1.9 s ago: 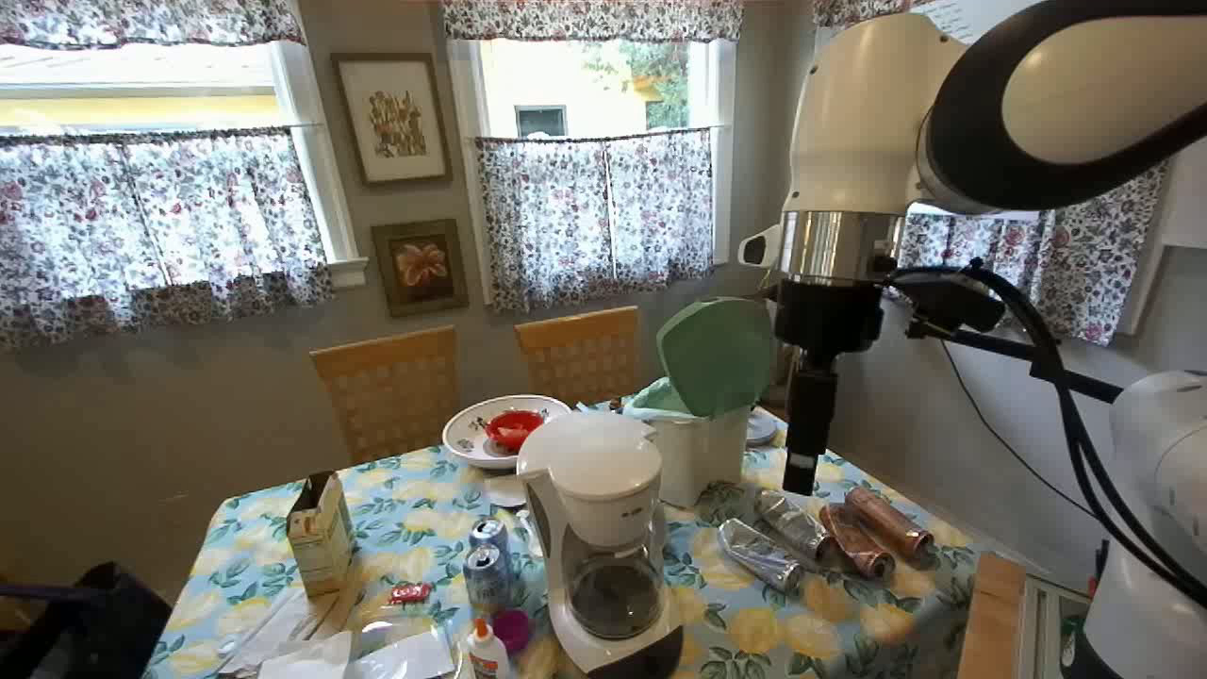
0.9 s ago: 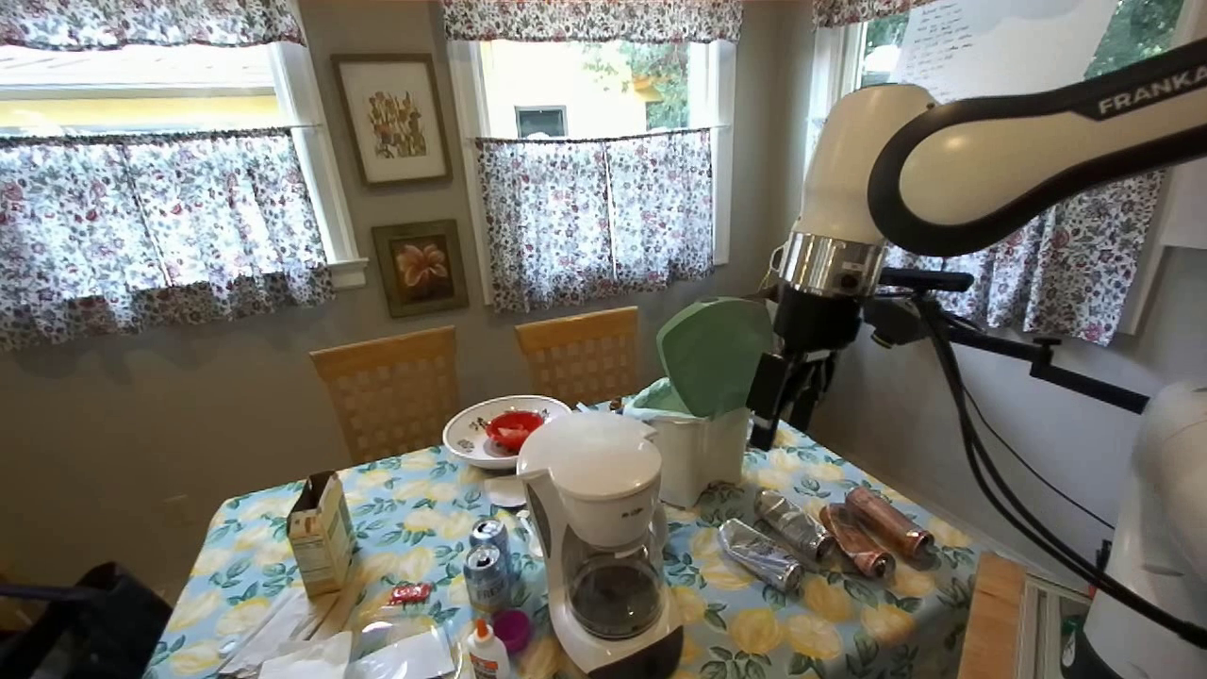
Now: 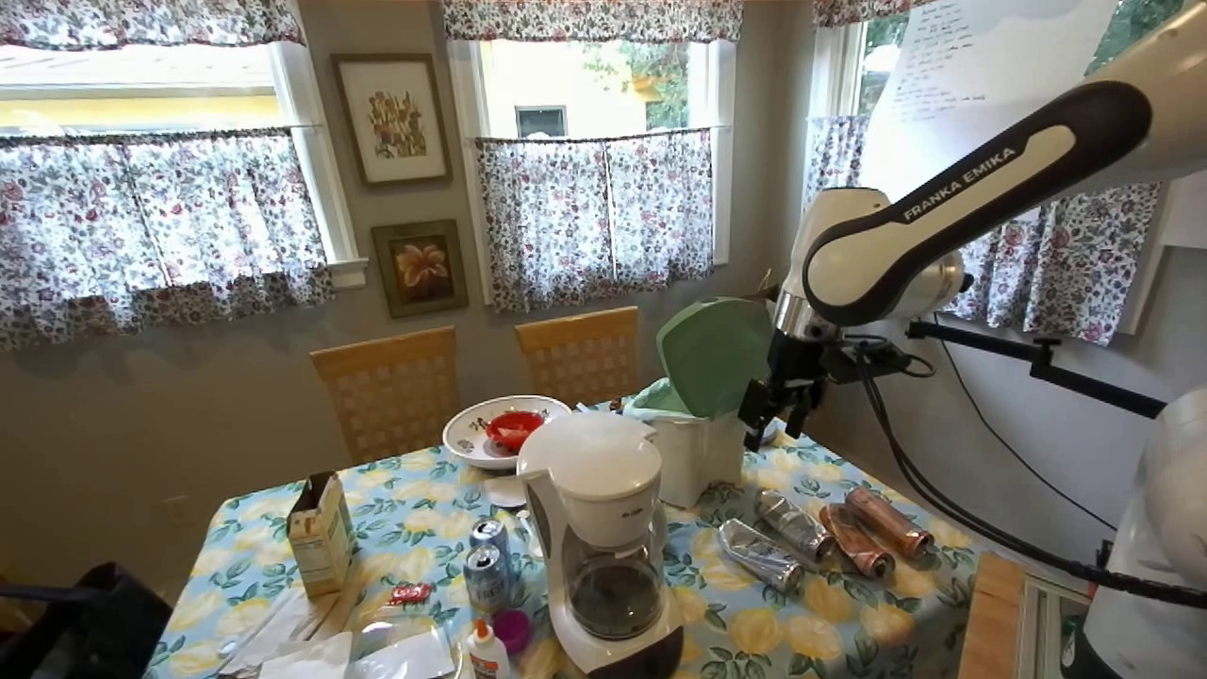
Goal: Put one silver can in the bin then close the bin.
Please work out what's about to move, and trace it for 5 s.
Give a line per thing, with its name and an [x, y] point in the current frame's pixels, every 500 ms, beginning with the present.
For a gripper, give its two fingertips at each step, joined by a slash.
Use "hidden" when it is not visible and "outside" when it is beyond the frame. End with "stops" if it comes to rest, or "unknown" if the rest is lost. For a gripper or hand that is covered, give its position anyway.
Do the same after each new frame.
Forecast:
gripper: [791, 434]/[752, 446] [791, 441]/[752, 454] [801, 456]/[759, 468] [798, 485]/[761, 502] [780, 504]/[752, 526] [780, 527]/[754, 552] [791, 541]/[768, 570] [792, 547]/[768, 577] [792, 555]/[774, 578] [793, 559]/[778, 580] [790, 545]/[768, 576]

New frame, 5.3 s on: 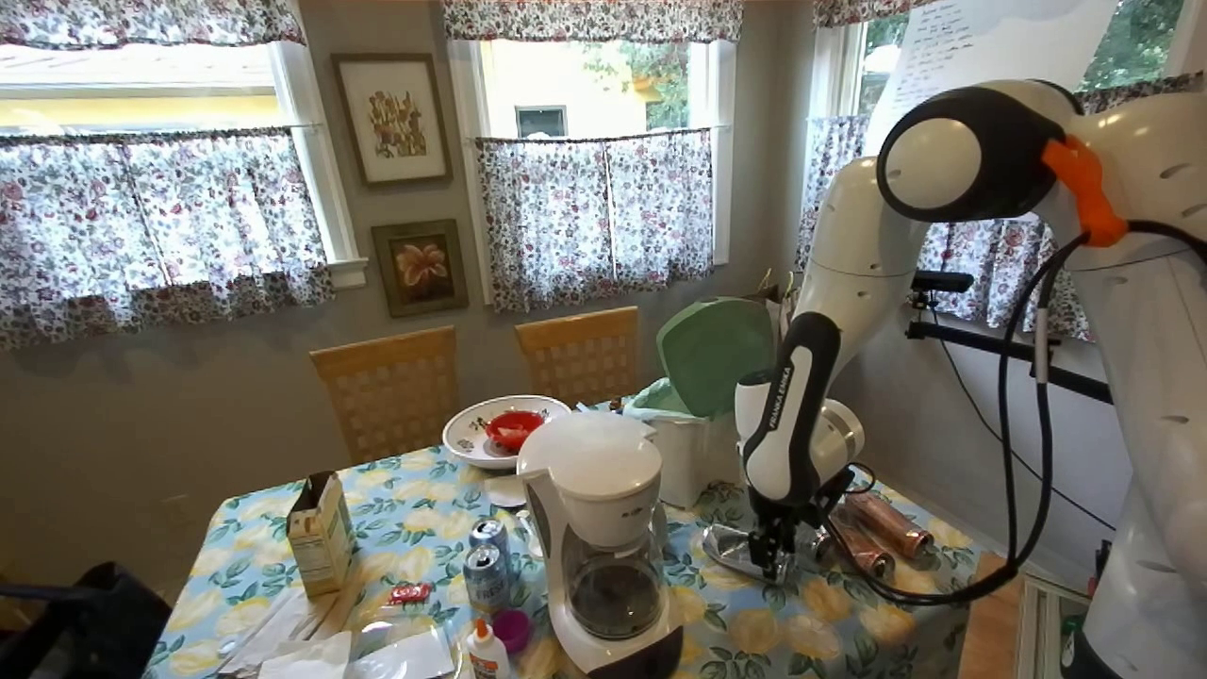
crushed silver can: [745, 553] [739, 541] [732, 519] [727, 483] [725, 449] [719, 409] [706, 353] [704, 295] [716, 253] [723, 241] [714, 241]
gripper: [788, 550]/[771, 575] [783, 550]/[768, 570] [772, 523]/[756, 542] [770, 487]/[753, 504] [772, 455]/[756, 472] [767, 415]/[751, 431] [753, 360]/[737, 373] [740, 303]/[722, 315] [758, 263]/[736, 271] [764, 255]/[742, 261] [744, 253]/[721, 257]

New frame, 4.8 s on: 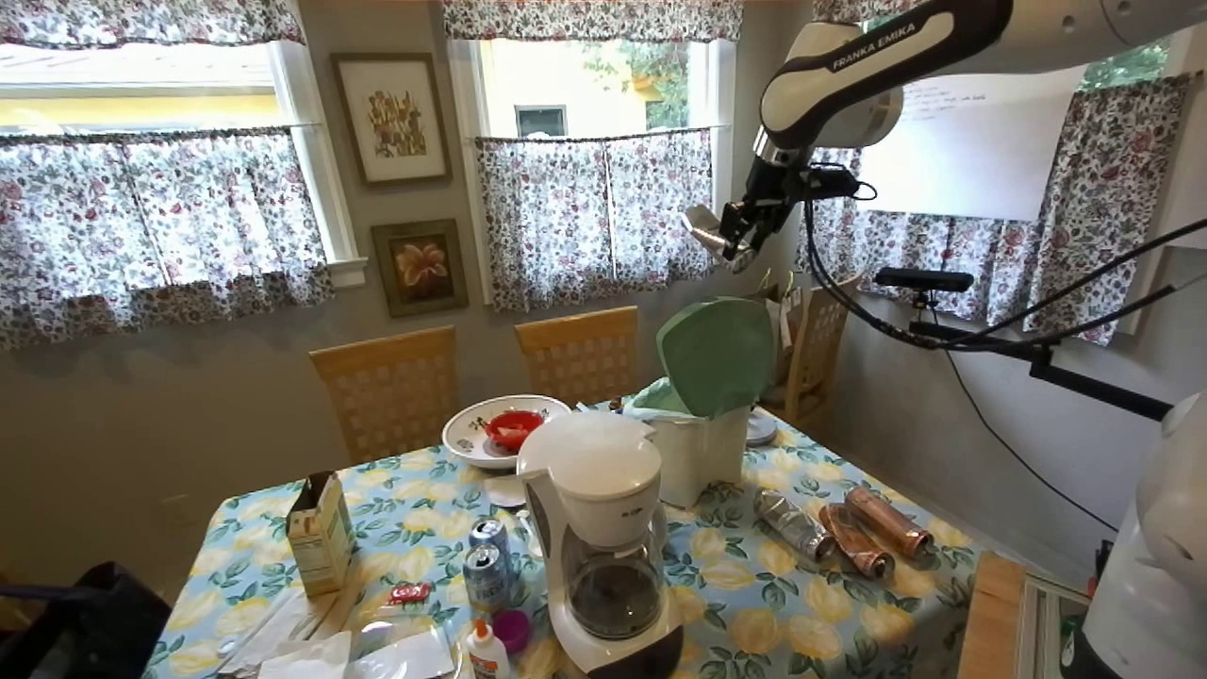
crushed silver can: [719, 238] [707, 246] [696, 255] [685, 264] [680, 271] [676, 287] [673, 311] hidden hidden hidden hidden
gripper: [753, 253]/[730, 258] [733, 257]/[710, 261] [723, 268]/[700, 272] [716, 281]/[693, 284] [711, 287]/[688, 291] [707, 290]/[684, 294] [711, 289]/[679, 294] [711, 284]/[675, 289] [708, 277]/[671, 281] [716, 271]/[676, 273] [740, 284]/[698, 287]

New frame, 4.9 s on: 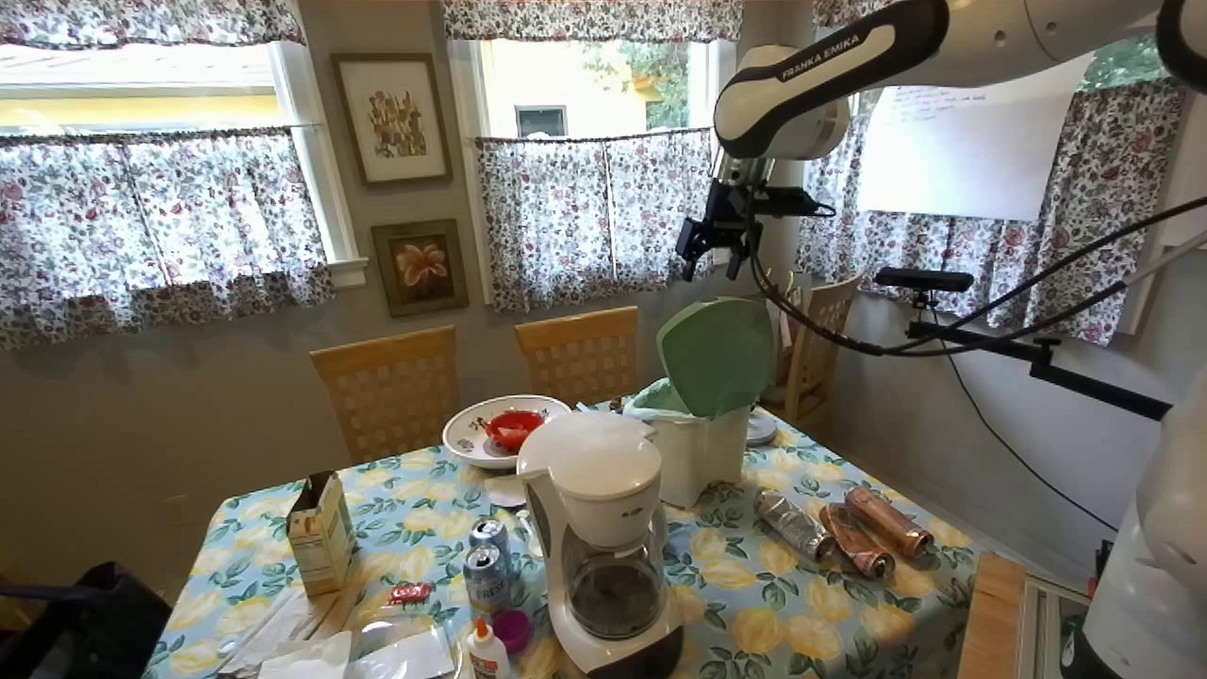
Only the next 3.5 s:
green bin lid: [717, 356] [717, 356] [716, 356] [712, 356] [696, 382] [690, 394] stops
gripper: [732, 278]/[691, 280] [756, 306]/[716, 311] [740, 324]/[719, 329] [721, 326]/[720, 326] [722, 322]/[722, 322] [719, 334]/[718, 334] [745, 331]/[725, 335] [777, 318]/[736, 325]

